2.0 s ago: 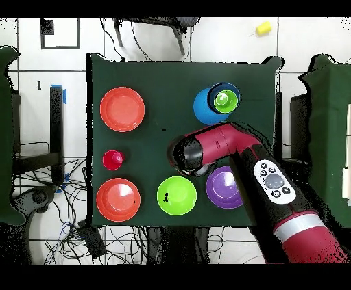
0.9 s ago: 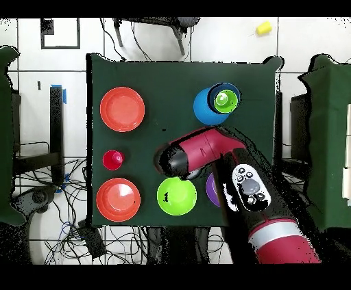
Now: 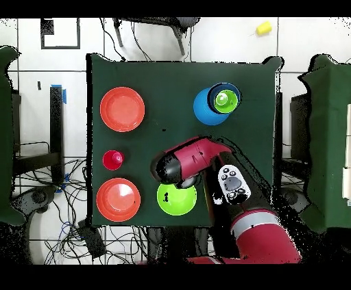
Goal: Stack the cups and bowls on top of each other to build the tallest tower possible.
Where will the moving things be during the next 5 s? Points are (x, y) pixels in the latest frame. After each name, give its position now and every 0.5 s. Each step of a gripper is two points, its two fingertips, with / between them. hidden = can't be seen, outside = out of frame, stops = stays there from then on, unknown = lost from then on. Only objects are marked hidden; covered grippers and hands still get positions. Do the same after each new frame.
green bowl: (177, 195) (177, 195) (177, 195) (177, 196) (174, 198) (173, 197) (180, 184) (201, 169) (214, 156) (228, 151) (238, 134)
gripper: (186, 176)/(194, 169) (189, 182)/(197, 176) (187, 187)/(195, 181) (183, 187)/(191, 181) (185, 186)/(186, 185) (184, 185)/(185, 184) (195, 176)/(195, 176) (224, 166)/(224, 166) (238, 159)/(238, 159) (254, 151)/(254, 151) (267, 128)/(267, 128)

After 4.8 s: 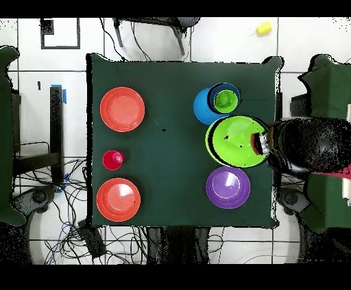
green bowl: (238, 141) (239, 124) (240, 110) (245, 110) (249, 111) (244, 110) (233, 109) (209, 109) (180, 111) (176, 110) (177, 115)
gripper: (263, 141)/(263, 141) (268, 113)/(268, 113) (262, 108)/(262, 108) (267, 108)/(267, 108) (272, 109)/(272, 109) (264, 109)/(264, 109) (258, 105)/(258, 105) (234, 102)/(234, 102) (205, 102)/(205, 102) (198, 100)/(198, 100) (200, 106)/(200, 106)

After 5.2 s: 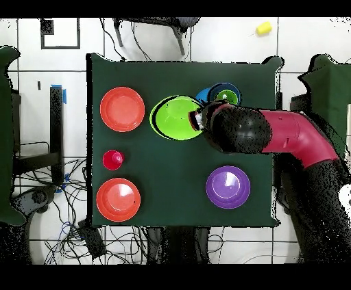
gripper: (201, 109)/(201, 109) (202, 110)/(202, 110) (200, 111)/(200, 111) (200, 112)/(200, 112) (200, 112)/(200, 112) (194, 112)/(194, 112) stops

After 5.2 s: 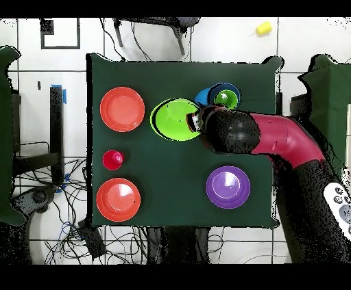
green bowl: (177, 119) (190, 116) (213, 112) (237, 105) (251, 101) (246, 121) (244, 120) (250, 110) (249, 101) (239, 94) (237, 88)
gripper: (199, 112)/(199, 112) (212, 109)/(212, 109) (236, 110)/(236, 110) (263, 101)/(263, 101) (277, 95)/(277, 95) (269, 124)/(269, 124) (266, 124)/(266, 124) (272, 113)/(272, 113) (269, 106)/(269, 106) (258, 98)/(258, 98) (257, 93)/(257, 93)

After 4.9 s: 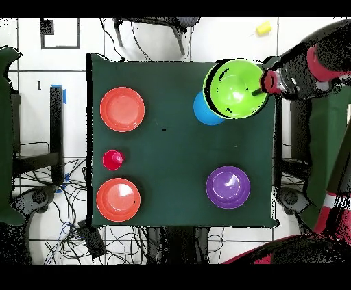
green bowl: (236, 89) (239, 86) (240, 84) (239, 82) (238, 82) (238, 77) (238, 77) (238, 77) (238, 77) (236, 78) (234, 80)
gripper: (256, 94)/(256, 94) (259, 92)/(259, 92) (259, 89)/(259, 89) (258, 87)/(258, 87) (256, 87)/(256, 87) (256, 82)/(256, 82) (256, 81)/(256, 81) (256, 81)/(256, 81) (256, 81)/(256, 81) (255, 82)/(255, 82) (253, 83)/(253, 83)

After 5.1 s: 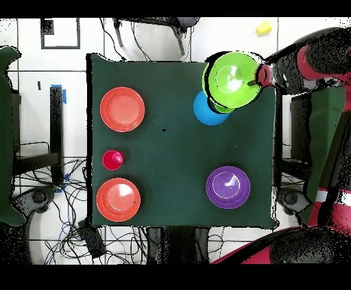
green bowl: (234, 80) (233, 81) (232, 79) (231, 79) (231, 79) (232, 81) (232, 84) (231, 87) (227, 89) stops
gripper: (253, 83)/(253, 83) (251, 84)/(251, 84) (250, 83)/(250, 83) (250, 82)/(250, 82) (250, 82)/(250, 82) (250, 83)/(250, 83) (253, 86)/(253, 86) (252, 89)/(252, 89) (246, 91)/(246, 91) stops

